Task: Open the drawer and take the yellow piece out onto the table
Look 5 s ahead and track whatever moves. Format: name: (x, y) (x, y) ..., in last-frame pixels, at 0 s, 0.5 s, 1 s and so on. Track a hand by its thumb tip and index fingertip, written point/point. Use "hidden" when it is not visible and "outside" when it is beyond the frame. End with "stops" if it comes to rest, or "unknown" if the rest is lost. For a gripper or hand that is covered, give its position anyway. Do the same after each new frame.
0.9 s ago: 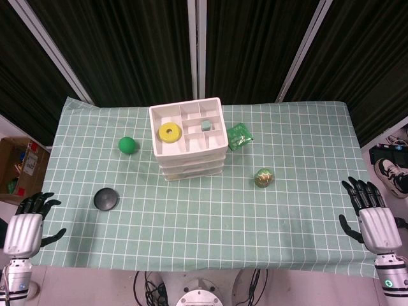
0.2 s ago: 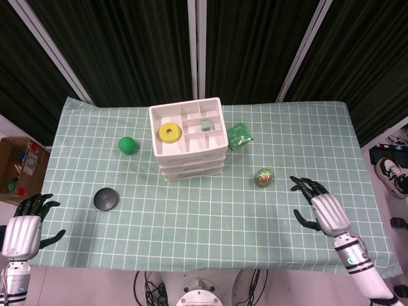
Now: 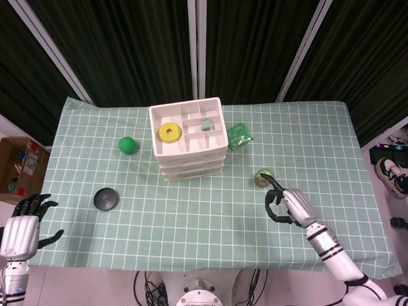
clear plastic drawer: (190, 143) (190, 143) (190, 143) (187, 142) (188, 150) (188, 152) (188, 152) (188, 152) (189, 159) (191, 172) (193, 177)
small yellow piece: hidden hidden hidden hidden (210, 154) (211, 156) (211, 156) (211, 156) (212, 162) (214, 176) (217, 182)
small red piece: hidden hidden hidden hidden (180, 160) (180, 161) (180, 161) (180, 161) (181, 168) (184, 183) (185, 189)
teal binder clip: hidden hidden hidden hidden (191, 159) (191, 161) (191, 161) (191, 161) (192, 168) (195, 182) (197, 188)
green and white patterned trinket: hidden hidden hidden hidden (167, 156) (168, 157) (168, 157) (168, 157) (168, 164) (169, 176) (171, 182)
left robot hand: (63, 231)/(57, 204) (61, 229)/(55, 203) (60, 229)/(54, 203) (57, 231)/(52, 205) (58, 233)/(52, 207) (57, 233)/(50, 207) (58, 233)/(52, 207) (57, 234)/(50, 208) (56, 233)/(50, 207) (56, 234)/(49, 207) (53, 234)/(46, 208)
right robot hand: (268, 210)/(261, 174) (213, 200)/(203, 164) (199, 195)/(187, 161) (191, 192)/(178, 161) (194, 200)/(180, 171) (201, 214)/(187, 180) (218, 200)/(201, 168) (221, 184)/(207, 156) (222, 191)/(207, 171) (228, 205)/(211, 185) (236, 213)/(219, 184)

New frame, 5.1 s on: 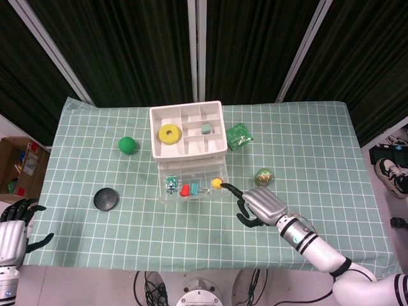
small yellow piece: (217, 184) (217, 184) (217, 184) (217, 184) hidden hidden hidden (211, 181) (237, 179) (275, 191) (255, 194)
left robot hand: (53, 235)/(46, 208) (52, 236)/(45, 210) (51, 237)/(43, 212) (51, 236)/(43, 210) (52, 235)/(44, 210) (51, 236)/(43, 210) (52, 237)/(44, 211) (53, 236)/(45, 210) (56, 232)/(49, 207) (61, 233)/(54, 207) (62, 232)/(56, 206)
right robot hand: (237, 215)/(221, 184) (235, 202)/(217, 173) (221, 187)/(200, 161) (220, 185)/(200, 160) (217, 187)/(205, 171) (216, 187)/(208, 175) (217, 187)/(212, 177) (214, 186)/(206, 173) (240, 187)/(234, 172) (276, 198)/(272, 182) (260, 203)/(245, 180)

